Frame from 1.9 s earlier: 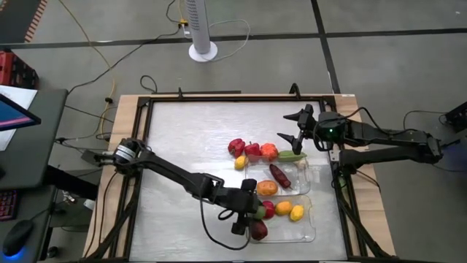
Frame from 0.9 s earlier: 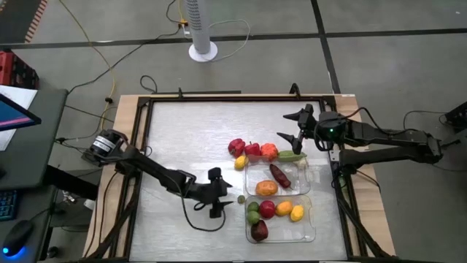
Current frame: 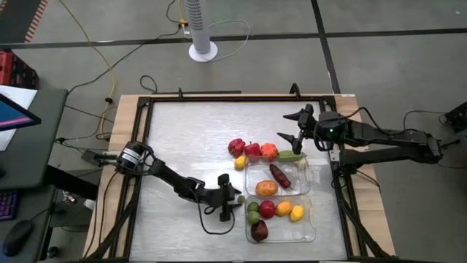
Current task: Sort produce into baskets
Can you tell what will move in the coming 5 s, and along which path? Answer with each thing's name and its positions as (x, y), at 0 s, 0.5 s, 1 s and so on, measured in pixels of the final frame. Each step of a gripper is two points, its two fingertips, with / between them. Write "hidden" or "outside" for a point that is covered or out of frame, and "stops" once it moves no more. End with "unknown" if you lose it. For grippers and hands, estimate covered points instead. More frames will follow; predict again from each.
small strawberry with green top: (242, 199) (245, 203) (248, 207) stops
red bell pepper: (236, 148) (236, 148) (236, 148) (236, 148) (236, 148) (236, 147) (236, 145) (236, 144) (239, 144) (245, 152) (254, 167)
robot's left gripper: (242, 194)/(242, 204) (235, 198)/(235, 202) (244, 201)/(244, 206) (254, 201)/(251, 214) (242, 173)/(241, 185) (227, 147)/(228, 157) (230, 140)/(234, 156) (234, 136)/(241, 152) (234, 135)/(239, 145) (245, 155)/(245, 169) (248, 154)/(247, 175)
robot's right gripper: (277, 133)/(283, 117) (277, 132)/(284, 116) (277, 132)/(284, 116) (278, 134)/(284, 118) (294, 138)/(303, 125) (276, 138)/(282, 124) (262, 133)/(268, 118) (262, 134)/(268, 118) (262, 134)/(268, 119) (264, 127)/(271, 111) (264, 130)/(271, 114)

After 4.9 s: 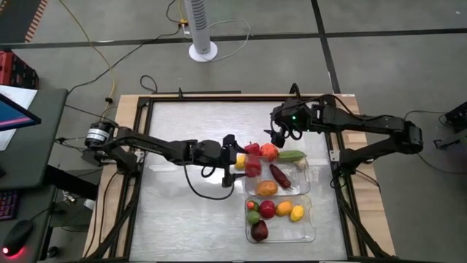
yellow lemon: (240, 162) (240, 162) (240, 162) (241, 161) (239, 156) (241, 167) (250, 198) (257, 210) stops
robot's left gripper: (250, 154)/(249, 174) (238, 156)/(239, 174) (238, 153)/(242, 168) (239, 156)/(242, 170) (240, 157)/(243, 165) (238, 153)/(239, 163) (254, 199)/(251, 210) (259, 196)/(253, 215) (249, 167)/(246, 186) (222, 144)/(221, 164) (209, 134)/(211, 153)
robot's right gripper: (264, 130)/(271, 114) (264, 129)/(270, 113) (261, 127)/(267, 111) (262, 130)/(268, 115) (261, 131)/(267, 115) (263, 130)/(269, 114) (264, 123)/(272, 108) (274, 133)/(281, 118) (299, 148)/(304, 134) (297, 154)/(305, 144) (293, 157)/(299, 146)

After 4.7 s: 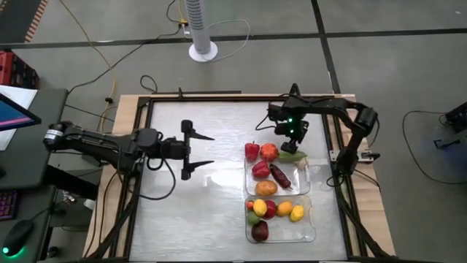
red bell pepper: (260, 169) (260, 169) (260, 169) (260, 169) (260, 169) (260, 170) (259, 170) (258, 170) (256, 170) (251, 170) (247, 169)
green cucumber: (291, 156) (292, 156) (286, 135) (285, 130) (286, 130) (286, 140) (283, 156) (282, 167) (284, 164) (280, 165) (277, 165)
clear plastic basket: (277, 175) (277, 175) (277, 175) (277, 175) (277, 175) (277, 175) (277, 175) (277, 175) (276, 175) (271, 175) (267, 175)
orange-brown potato: (266, 188) (266, 188) (266, 188) (266, 188) (266, 188) (266, 188) (266, 188) (266, 188) (265, 188) (261, 188) (256, 187)
robot's left gripper: (214, 140)/(214, 160) (209, 133)/(211, 152) stops
robot's right gripper: (295, 155)/(301, 144) (293, 155)/(298, 144) (287, 132)/(293, 120) (277, 135)/(281, 122) (279, 131)/(281, 124) (284, 133)/(286, 125) (275, 163)/(277, 153) (297, 166)/(302, 152) (315, 167)/(320, 155) (308, 172)/(312, 160) (303, 172)/(308, 160)

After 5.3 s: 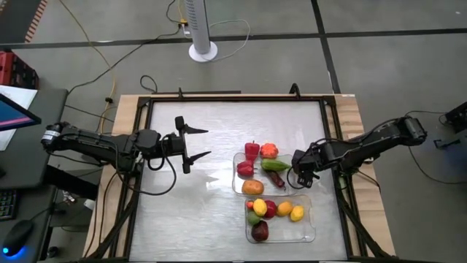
robot's left gripper: (208, 132)/(211, 151) (208, 132)/(211, 151) (208, 132)/(211, 151) (208, 132)/(211, 151) (208, 132)/(211, 151) (208, 132)/(211, 151) (208, 132)/(211, 151) (208, 132)/(211, 151) (208, 133)/(211, 152) (208, 131)/(211, 149) (215, 120)/(219, 135)
robot's right gripper: (301, 173)/(305, 161) (298, 176)/(303, 164) (297, 174)/(304, 160) (297, 172)/(301, 163) (299, 168)/(300, 167) (300, 165)/(300, 165) (304, 161)/(304, 161) (299, 164)/(299, 164) (283, 172)/(285, 164) (273, 147)/(277, 133) (286, 143)/(291, 133)

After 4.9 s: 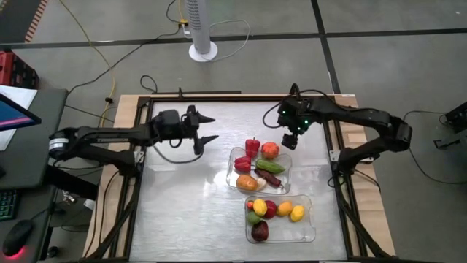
small orange pumpkin: (270, 150) (263, 146) (256, 141) (250, 137) (247, 136) (247, 136) (248, 133) (253, 141) (258, 162) (259, 172) (258, 171)
red bell pepper: (252, 148) (247, 147) (242, 145) (238, 145) stops
robot's left gripper: (215, 121)/(218, 136) (219, 119)/(222, 132) (219, 119)/(222, 132) (218, 118)/(221, 131) (217, 116)/(219, 128) (217, 117)/(220, 129) (217, 117)/(220, 129) (217, 117)/(220, 130) (217, 119)/(219, 131) (221, 130)/(222, 144) (231, 133)/(229, 151)
robot's right gripper: (284, 141)/(289, 130) (281, 148)/(285, 141) (268, 147)/(272, 137) (254, 143)/(258, 132) (247, 141)/(249, 127) (248, 140)/(249, 127) (248, 137)/(249, 126) (256, 138)/(256, 126) (259, 166)/(260, 153) (262, 165)/(263, 149) (265, 158)/(267, 142)

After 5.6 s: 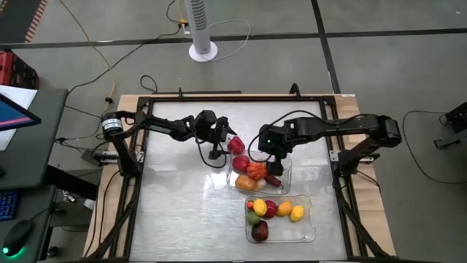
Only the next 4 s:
red bell pepper: (236, 145) (239, 147) (239, 147) (243, 149) (243, 153) (243, 157) (244, 161) stops
robot's left gripper: (237, 136)/(233, 153) (239, 140)/(235, 157) (237, 139)/(234, 150) (243, 141)/(240, 155) (244, 143)/(240, 164) (221, 137)/(221, 156) (201, 133)/(204, 151) (191, 139)/(194, 156) (182, 145)/(183, 161)
robot's right gripper: (265, 169)/(268, 154) (264, 173)/(266, 157) (270, 167)/(272, 150) (276, 159)/(280, 142) (278, 159)/(281, 142) (292, 144)/(298, 128) (296, 143)/(301, 128) stops

